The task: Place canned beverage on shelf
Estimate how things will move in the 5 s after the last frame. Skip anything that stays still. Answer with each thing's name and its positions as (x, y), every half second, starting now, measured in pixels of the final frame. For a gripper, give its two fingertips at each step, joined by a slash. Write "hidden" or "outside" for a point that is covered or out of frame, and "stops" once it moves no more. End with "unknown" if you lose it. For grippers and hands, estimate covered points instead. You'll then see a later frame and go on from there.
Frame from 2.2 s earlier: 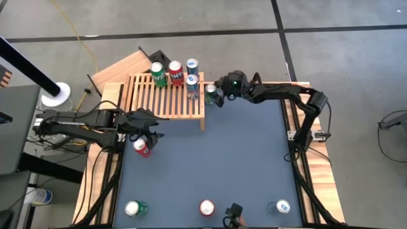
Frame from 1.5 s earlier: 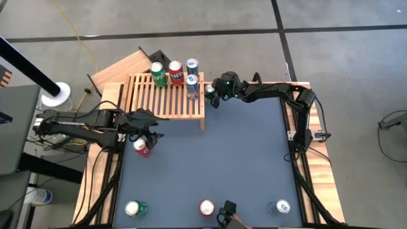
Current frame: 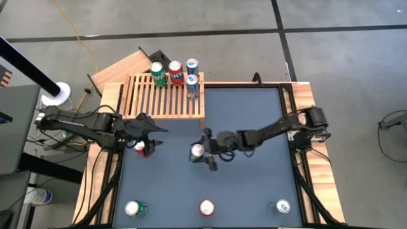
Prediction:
green soda can: (197, 153) (182, 156) stops
robot's left gripper: (161, 131)/(164, 142) (159, 135)/(162, 146) (159, 135)/(163, 146) (159, 134)/(163, 146) (159, 135)/(163, 146) (163, 136)/(167, 147) (173, 145)/(178, 155) (176, 142)/(182, 153) (154, 137)/(162, 146) (137, 138)/(146, 147) (133, 139)/(144, 146)
robot's right gripper: (193, 160)/(192, 148) (178, 162)/(177, 150) (178, 159)/(178, 147) (178, 159)/(178, 146) (177, 165)/(176, 148) (185, 161)/(182, 143) (210, 159)/(211, 141) (214, 161)/(215, 143) stops

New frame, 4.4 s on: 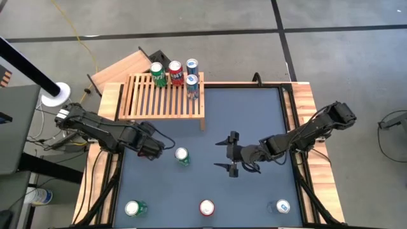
red soda can: hidden hidden hidden (142, 148) (142, 148) (142, 148) (143, 149) (146, 152) (149, 156) stops
robot's left gripper: (137, 137)/(147, 146) (130, 137)/(141, 144) (135, 139)/(145, 145) (136, 138)/(146, 145) (136, 137)/(146, 145) (136, 142)/(147, 150) (140, 144)/(150, 153) (142, 147)/(148, 156) (149, 150)/(148, 162) (149, 149)/(150, 162) (149, 148)/(152, 162)

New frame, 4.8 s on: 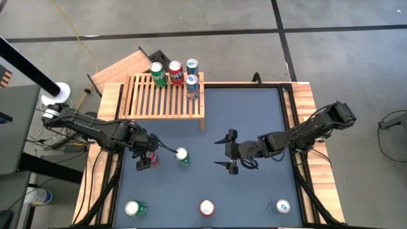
red soda can: (150, 156) (150, 156) (150, 156) (150, 156) (151, 158) (151, 158) (151, 158) (152, 158) (155, 154) (156, 129) (153, 106)
robot's left gripper: (149, 149)/(151, 163) (151, 146)/(155, 159) (143, 144)/(152, 154) (144, 147)/(155, 155) (146, 151)/(157, 160) (148, 153)/(159, 163) (150, 154)/(158, 162) (150, 155)/(157, 164) (155, 149)/(160, 160) (152, 122)/(158, 132) (149, 99)/(155, 109)

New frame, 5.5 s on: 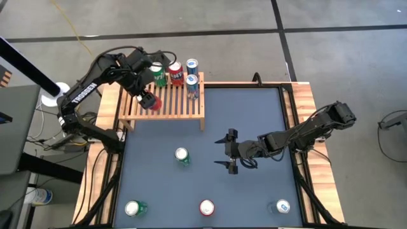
robot's left gripper: (145, 93)/(153, 102) (145, 97)/(152, 106) (144, 98)/(151, 107) (144, 97)/(151, 108) (145, 99)/(152, 110) (145, 99)/(152, 109) (144, 96)/(151, 106) (143, 89)/(151, 101) (127, 83)/(135, 95) (128, 93)/(135, 105) (139, 100)/(146, 111)

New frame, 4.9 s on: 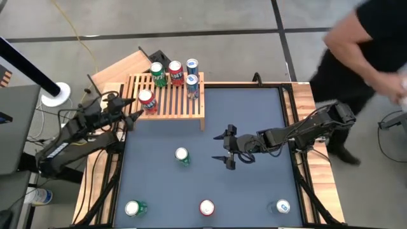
red soda can: (148, 102) (148, 102) (149, 101) (153, 101) (159, 100) (167, 97) (173, 90) stops
robot's left gripper: (136, 99)/(144, 110) (144, 99)/(151, 109) (148, 96)/(155, 107) (153, 96)/(159, 105) (156, 96)/(161, 106) (166, 90)/(173, 101) (174, 84)/(180, 94) (174, 83)/(180, 92) (176, 83)/(182, 93) (175, 83)/(181, 93) (176, 87)/(182, 98)

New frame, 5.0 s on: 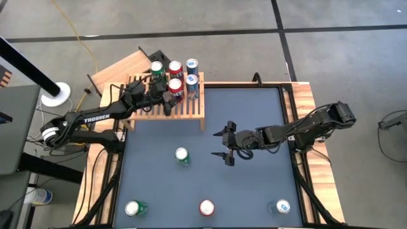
green soda can: (182, 156) (182, 156) (182, 156) (182, 156) (182, 156) (182, 156) (182, 156) (182, 156) (182, 156) (182, 156) (176, 166)
robot's left gripper: (176, 87)/(182, 98) (175, 86)/(181, 97) (172, 90)/(179, 100) (164, 97)/(170, 108) (167, 122)/(169, 136) (165, 146)/(164, 161) (174, 149)/(172, 165) (187, 145)/(185, 161) (188, 148)/(186, 163) (188, 150)/(186, 163) (183, 162)/(177, 174)
robot's right gripper: (212, 153)/(213, 136) (212, 153)/(213, 136) (212, 153)/(213, 136) (211, 152)/(213, 136) (208, 156)/(209, 138) (208, 160)/(208, 142) stops

